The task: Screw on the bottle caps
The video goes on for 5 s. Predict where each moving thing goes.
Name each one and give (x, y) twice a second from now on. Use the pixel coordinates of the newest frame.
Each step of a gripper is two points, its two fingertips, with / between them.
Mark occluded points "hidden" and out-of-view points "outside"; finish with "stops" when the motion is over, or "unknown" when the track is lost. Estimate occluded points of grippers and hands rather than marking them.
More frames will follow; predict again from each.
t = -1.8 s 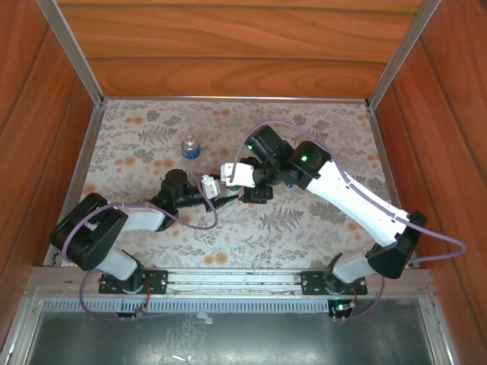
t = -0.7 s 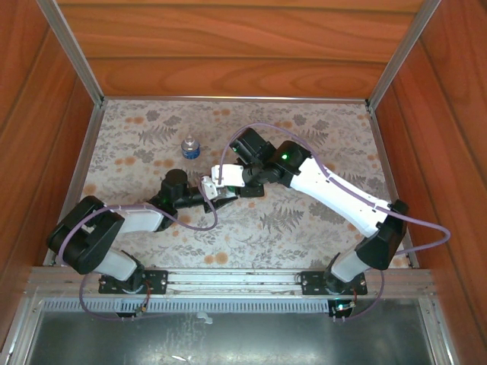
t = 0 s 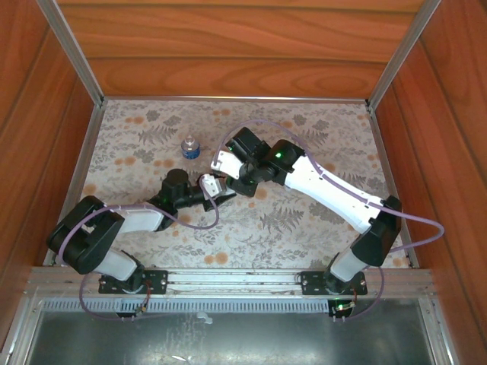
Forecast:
white bottle: (228, 190) (228, 188) (228, 188) (230, 190) (235, 198) stops
green bottle cap: (231, 181) hidden (233, 178) hidden (243, 193) stops
robot's left gripper: (231, 180)/(236, 194) (230, 177)/(235, 191) (230, 177)/(235, 191) (229, 178)/(235, 191) (238, 188)/(243, 203) stops
robot's right gripper: (232, 188)/(236, 177) (229, 182)/(239, 176) (233, 185)/(249, 171) (238, 198)/(242, 173) (242, 204)/(241, 179) (246, 201)/(245, 185) (246, 201)/(245, 185) (245, 200)/(245, 187) (241, 195)/(248, 186) (246, 203)/(257, 186) (249, 207)/(251, 182)

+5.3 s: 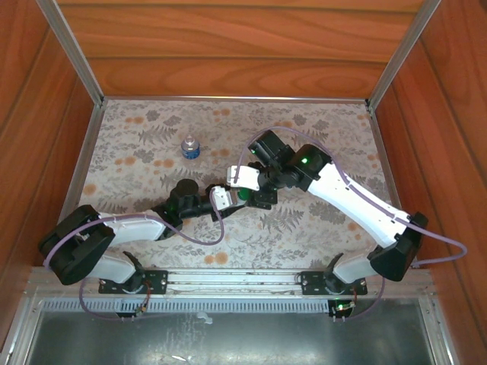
robot's right gripper: (247, 205)/(247, 182) (243, 201)/(243, 187) (242, 200)/(243, 187) (240, 198)/(247, 189) (237, 194)/(251, 185) (247, 198)/(252, 177) (245, 203)/(246, 183) (244, 202)/(245, 188) (242, 205)/(244, 187) (240, 203)/(241, 193) (237, 197)/(239, 193)

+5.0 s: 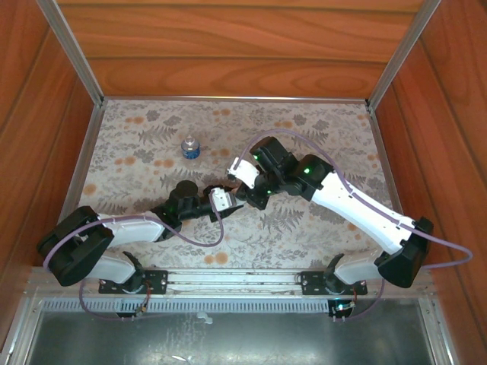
white bottle: (237, 200) (237, 200) (237, 200) (237, 201) (237, 201) (237, 202) (237, 202) (239, 199) (247, 189) stops
green bottle cap: hidden (243, 193) (243, 194) (243, 195) (243, 195) (243, 196) (243, 196) (245, 191) (253, 175) stops
robot's left gripper: (239, 191)/(243, 206) (238, 190)/(242, 204) (239, 191)/(243, 206) (239, 192)/(243, 207) (240, 193)/(243, 208) (240, 193)/(243, 208) (240, 194)/(243, 209) (240, 191)/(244, 206) (251, 176)/(255, 191) (255, 178)/(258, 193) (256, 179)/(259, 195)
robot's right gripper: (237, 198)/(239, 194) (235, 193)/(247, 182) (246, 205)/(251, 186) (245, 207)/(247, 189) (244, 203)/(246, 189) (243, 202)/(245, 190) (240, 197)/(248, 190) (245, 188)/(263, 176) (254, 200)/(270, 183) (246, 196)/(261, 180) (245, 193)/(260, 178)

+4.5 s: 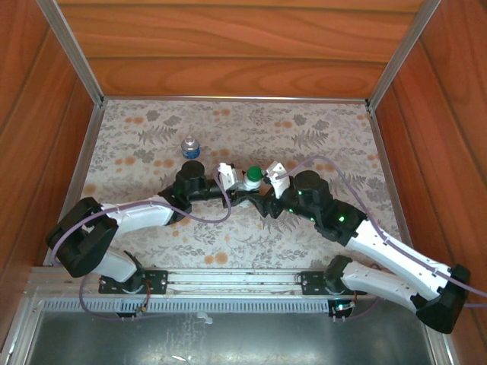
white bottle: (249, 189) (249, 191) (249, 193) (248, 194) (249, 195) (253, 194) (264, 171) (271, 137) (272, 127) (272, 124) (272, 123)
green bottle cap: (255, 173) (255, 175) (255, 176) (254, 176) (255, 176) (258, 175) (267, 152) (273, 116) hidden hidden hidden
robot's left gripper: (255, 178)/(258, 193) (256, 179)/(259, 195) (257, 181)/(259, 197) (257, 182)/(259, 198) (256, 178)/(260, 206) (249, 173)/(255, 202) (231, 171)/(244, 198) (213, 163)/(233, 182) (207, 160)/(229, 176) (197, 155)/(221, 171) (173, 151)/(199, 162)
robot's right gripper: (246, 196)/(261, 180) (245, 193)/(260, 177) (242, 182)/(253, 173) (241, 183)/(252, 175) (242, 183)/(252, 175) (245, 181)/(256, 174) (259, 162)/(271, 157) (266, 116)/(277, 114) (268, 106)/(279, 104) (266, 105)/(282, 102) (266, 98)/(285, 94)

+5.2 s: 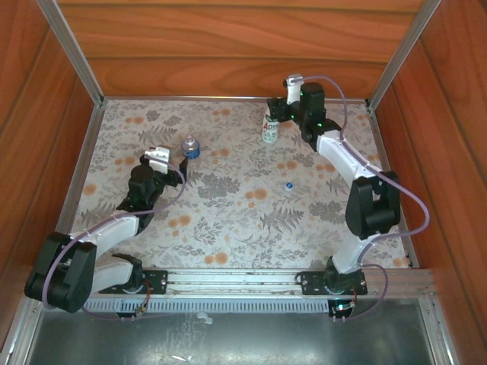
clear bottle with blue label: (190, 148) (190, 148) (191, 148) (194, 150) (199, 153) (235, 184) (251, 195) stops
robot's left gripper: (160, 150)/(187, 158) (170, 140)/(195, 148) (181, 140)/(203, 147) (188, 144)/(203, 149) (200, 151)/(212, 159) (243, 182)/(248, 197) (254, 186)/(258, 207) (252, 191)/(257, 214) (254, 190)/(258, 207) stops
robot's right gripper: (268, 100)/(289, 96) (260, 121)/(282, 113) (258, 127)/(278, 118) (258, 129)/(277, 120) (265, 142)/(284, 134) (281, 168)/(305, 165) (286, 174)/(311, 170) (284, 173)/(310, 172) (282, 177)/(308, 179) (282, 181)/(304, 183) (284, 182)/(298, 184)

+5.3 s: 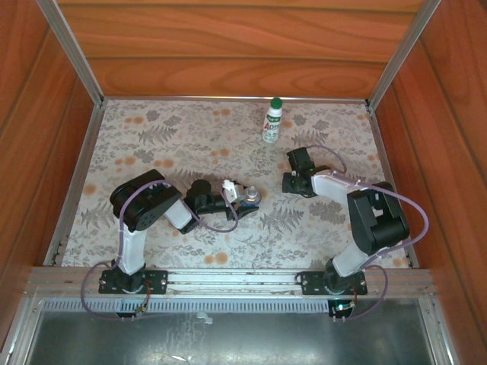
robot's right gripper: (286, 185)/(298, 186) (286, 184)/(295, 185) (286, 185)/(294, 185) (284, 181)/(293, 181) (270, 178)/(279, 176) (254, 184)/(263, 181) (250, 188)/(259, 185) stops

